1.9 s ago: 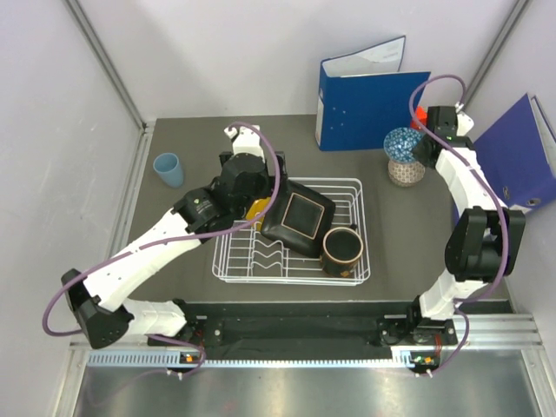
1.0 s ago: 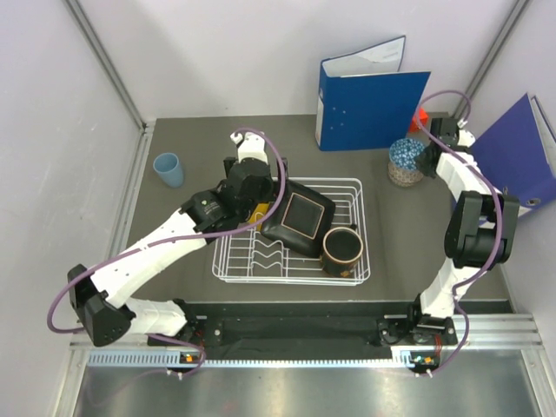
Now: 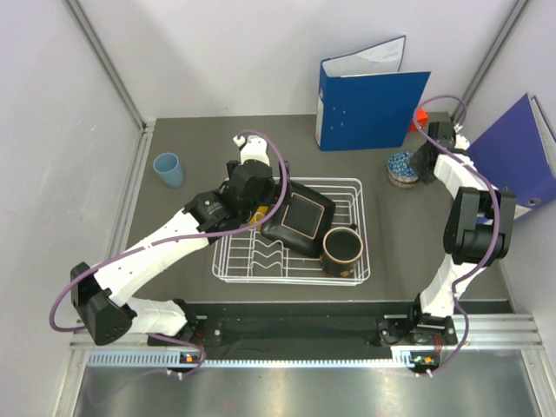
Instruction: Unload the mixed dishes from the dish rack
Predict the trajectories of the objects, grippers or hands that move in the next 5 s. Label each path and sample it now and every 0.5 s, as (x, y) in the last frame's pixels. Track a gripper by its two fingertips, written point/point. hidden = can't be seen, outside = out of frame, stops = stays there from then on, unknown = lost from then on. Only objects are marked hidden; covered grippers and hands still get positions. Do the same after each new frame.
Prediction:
robot's left gripper: (256, 184)/(289, 185) (257, 185)/(290, 186) (258, 186)/(291, 187) (246, 186)/(279, 186) (248, 194)/(278, 197) (268, 200)/(290, 203) (266, 205)/(286, 206) (276, 206)/(287, 206) (285, 210)/(291, 211) (287, 211)/(292, 211) (291, 213)/(294, 213)
robot's right gripper: (411, 168)/(421, 178) (414, 168)/(424, 178) (419, 160)/(429, 171) (378, 155)/(392, 162) (353, 189)/(365, 190) (345, 195)/(356, 195) (341, 197)/(352, 197) (339, 202)/(350, 203) stops

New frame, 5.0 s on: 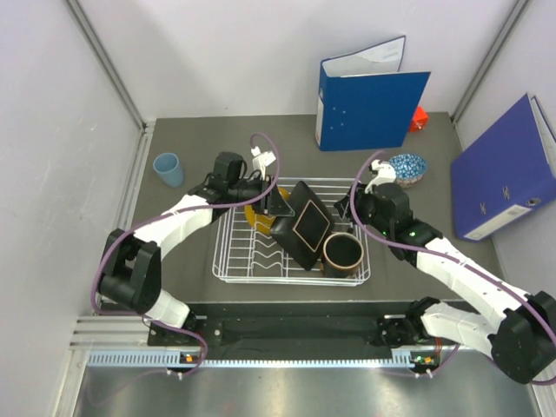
black square floral plate: (303, 224) (304, 225) (306, 228) (299, 220) (292, 213) (292, 215) (289, 190) (288, 206) (279, 210) (270, 207) (271, 211)
robot's left gripper: (290, 212)/(294, 213) (293, 214)/(295, 214) (294, 216)/(297, 216) (293, 208)/(296, 208) (290, 205)/(291, 205) (290, 207)/(291, 208) (292, 182)/(294, 182) (295, 200)/(296, 201) (299, 214)/(300, 216) (287, 217)/(289, 219) (293, 228)/(294, 229)
robot's right gripper: (336, 203)/(347, 204) (336, 204)/(347, 205) (335, 205)/(346, 206) (335, 205)/(346, 205) (335, 202)/(346, 202) (335, 202)/(345, 203) (335, 184)/(346, 185) (340, 179)/(351, 179) (340, 180)/(351, 181) (346, 168)/(359, 171) (330, 184)/(351, 188)

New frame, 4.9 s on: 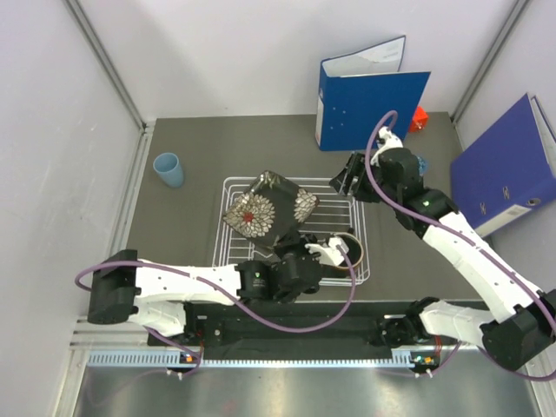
black square floral plate: (270, 210) (274, 216) (281, 216) (287, 216) (287, 216) (292, 216) (290, 194) (291, 161) (285, 147) (277, 146) (275, 151)
robot's left gripper: (293, 227)/(295, 229) (298, 239)/(299, 240) (303, 240)/(304, 241) (307, 241)/(308, 243) (306, 241)/(306, 242) (301, 230)/(309, 245) (285, 213)/(305, 236) (209, 177)/(250, 179) (195, 187)/(234, 183) (206, 190)/(244, 188) (214, 191)/(252, 191)
robot's right gripper: (333, 182)/(353, 185) (325, 192)/(345, 193) (313, 193)/(330, 192) (300, 206)/(314, 204) (305, 201)/(305, 201) (309, 200)/(309, 200) (310, 192)/(311, 192) (315, 145)/(316, 145) (299, 140)/(299, 140) (286, 125)/(286, 125) (292, 152)/(292, 152)

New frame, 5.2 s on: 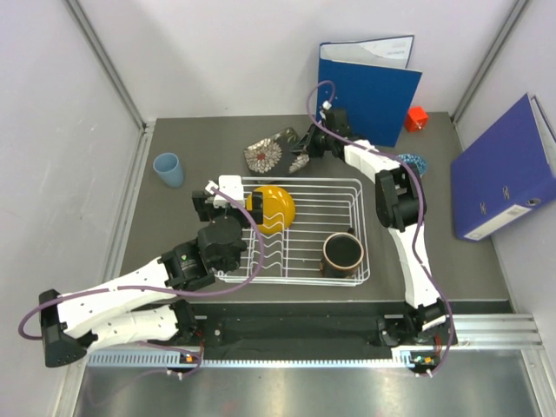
black square floral plate: (276, 154) (280, 160) (281, 167) stops
robot's left gripper: (215, 192)/(252, 192) (218, 192)/(255, 192) (220, 193)/(257, 194) (225, 194)/(261, 197) (246, 169)/(275, 175) (257, 176)/(275, 182) (250, 187)/(267, 190) (255, 199)/(266, 200) (257, 195)/(262, 196) (258, 193)/(262, 194) (261, 173)/(261, 173)
robot's right gripper: (292, 152)/(292, 152) (296, 161)/(299, 162) (310, 166)/(323, 170) (311, 138)/(326, 142) (304, 163)/(319, 162) (309, 180)/(322, 178) (310, 196)/(323, 193) (309, 198)/(321, 195) (305, 199)/(317, 197) stops

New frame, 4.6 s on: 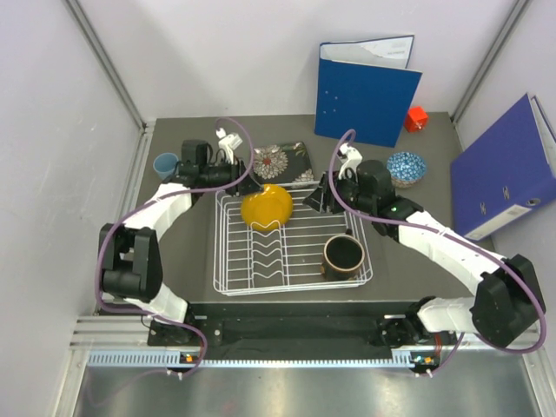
round yellow plate: (267, 208) (265, 214) (264, 217) (264, 217) (265, 218) (270, 221) (274, 222) (274, 219) (272, 215) (271, 211) (271, 209)
white wire dish rack: (291, 238) (291, 238) (291, 238) (291, 238) (291, 238) (297, 242) (301, 245) (299, 248) stops
dark mug with tan rim: (343, 258) (343, 258) (343, 258) (343, 258) (344, 258) (351, 261) (354, 263) stops
robot's left gripper: (259, 188)/(263, 189) (260, 172)/(260, 172) (258, 179)/(265, 183) (253, 189)/(269, 197) (252, 200)/(268, 207) (261, 206)/(269, 211) (263, 207)/(269, 210) (264, 203)/(269, 206) (266, 196)/(269, 199) (266, 188)/(269, 190) (269, 194)/(272, 196)

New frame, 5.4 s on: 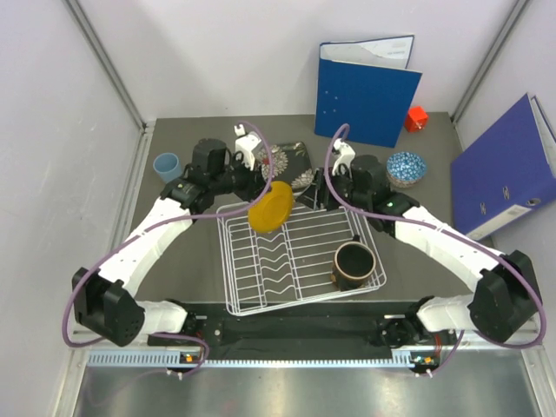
round yellow plate: (270, 207) (263, 202) (259, 200) hidden (256, 208) (261, 205) (267, 206) (276, 202) (285, 201) (289, 201) (292, 200)
robot's left gripper: (267, 186)/(270, 188) (271, 183)/(271, 183) (285, 212)/(285, 212) (281, 220)/(281, 220) (281, 217)/(281, 217) (286, 214)/(286, 214) (290, 225)/(290, 225) (298, 221)/(298, 221) (308, 220)/(308, 220) (308, 220)/(308, 220) (290, 200)/(309, 223)
robot's right gripper: (297, 199)/(308, 196) (301, 184)/(312, 181) (301, 185)/(313, 183) (308, 178)/(321, 177) (303, 194)/(317, 194) (300, 191)/(314, 190) (305, 176)/(318, 176) (298, 185)/(310, 183) (293, 191)/(300, 190) (297, 186)/(298, 186) (302, 185)/(303, 185)

